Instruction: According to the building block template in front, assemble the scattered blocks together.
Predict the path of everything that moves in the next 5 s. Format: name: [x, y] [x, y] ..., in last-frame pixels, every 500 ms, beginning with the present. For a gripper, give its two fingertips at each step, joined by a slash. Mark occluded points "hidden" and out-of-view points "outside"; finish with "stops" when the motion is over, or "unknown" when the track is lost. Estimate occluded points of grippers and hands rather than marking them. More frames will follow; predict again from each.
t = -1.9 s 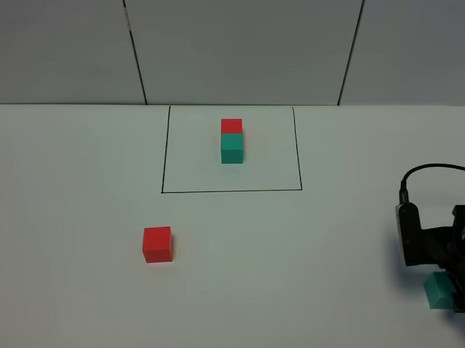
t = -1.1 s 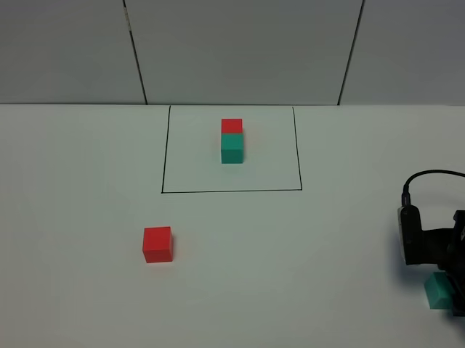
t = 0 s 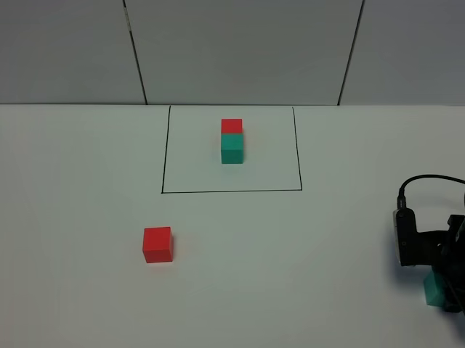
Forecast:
green cube: [442, 289] [416, 279] [358, 241] [304, 246] [266, 246] [243, 245] [220, 244] [209, 245] [202, 244] [196, 239] [193, 241]
black robot gripper: [450, 307]/[438, 276] [424, 296]/[412, 268] [365, 257]/[355, 231] [311, 262]/[303, 234] [270, 258]/[266, 233] [246, 259]/[244, 232] [221, 259]/[222, 232] [210, 260]/[212, 232] [205, 260]/[205, 232] [199, 255]/[198, 226] [196, 257]/[195, 228]

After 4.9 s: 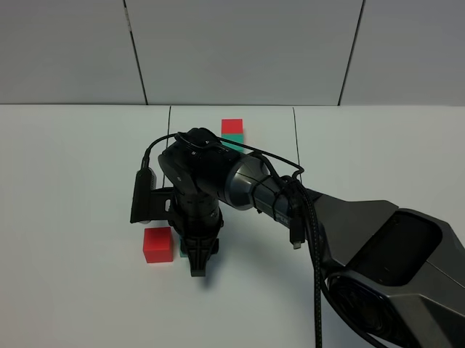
black robot gripper: [197, 256]/[195, 228] [194, 260]/[192, 231] [193, 260]/[190, 232] [193, 260]/[189, 232] [193, 260]/[188, 232] [192, 260]/[187, 231] [192, 259]/[187, 231] [191, 258]/[187, 230] [190, 257]/[188, 229] [188, 261]/[192, 224] [186, 262]/[194, 220]

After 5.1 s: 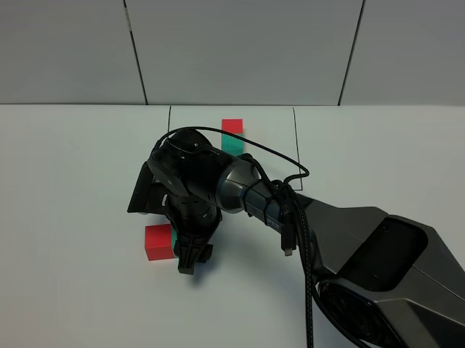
black robot gripper: [186, 262]/[194, 220] [185, 261]/[193, 219] [183, 260]/[192, 218] [184, 255]/[193, 214] [181, 238]/[192, 197] [179, 206]/[191, 167] [174, 197]/[187, 158] [172, 193]/[183, 153] [164, 210]/[172, 168] [156, 230]/[164, 189] [157, 236]/[166, 196]

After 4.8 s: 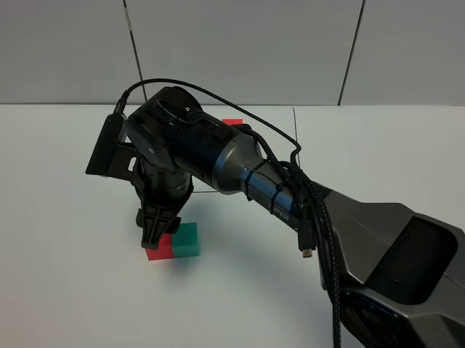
black robot gripper: [156, 233]/[166, 192] [157, 242]/[166, 201] [159, 250]/[166, 209] [162, 254]/[166, 212] [165, 258]/[166, 216] [171, 262]/[169, 220] [174, 265]/[170, 222] [172, 268]/[170, 226] [171, 270]/[169, 229] [170, 265]/[169, 232] [170, 261]/[171, 234]

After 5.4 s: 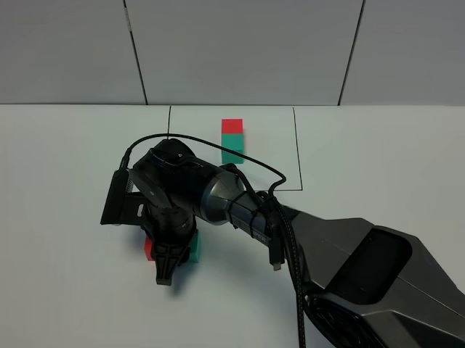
green cube: [186, 245] [193, 233] [198, 231] [204, 223] [207, 217] [212, 222] [217, 227] stops
red cube: [159, 244] [169, 223] hidden hidden hidden hidden hidden hidden hidden [218, 206] [218, 206]
black robot gripper: [170, 261]/[174, 233] [170, 242]/[188, 219] [177, 233]/[202, 216] [183, 222]/[215, 211] [190, 216]/[222, 212] [195, 221]/[226, 217] [201, 226]/[231, 223] [200, 227]/[234, 224] [196, 224]/[235, 221] [193, 221]/[236, 217] [199, 191]/[243, 185]

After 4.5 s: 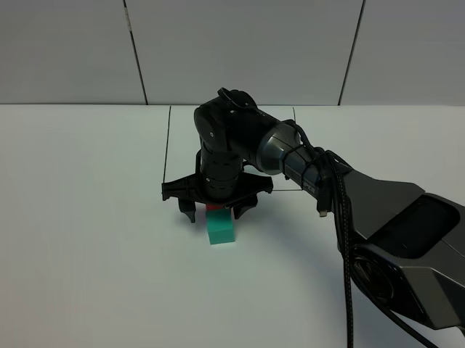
black robot gripper: [193, 222]/[236, 218] [198, 192]/[243, 187] [204, 162]/[250, 155] [235, 144]/[280, 140] [270, 129]/[313, 131] [302, 118]/[344, 123] [321, 110]/[362, 118] [343, 105]/[383, 114] [382, 97]/[428, 103] [424, 98]/[464, 103] [464, 128]/[464, 134]

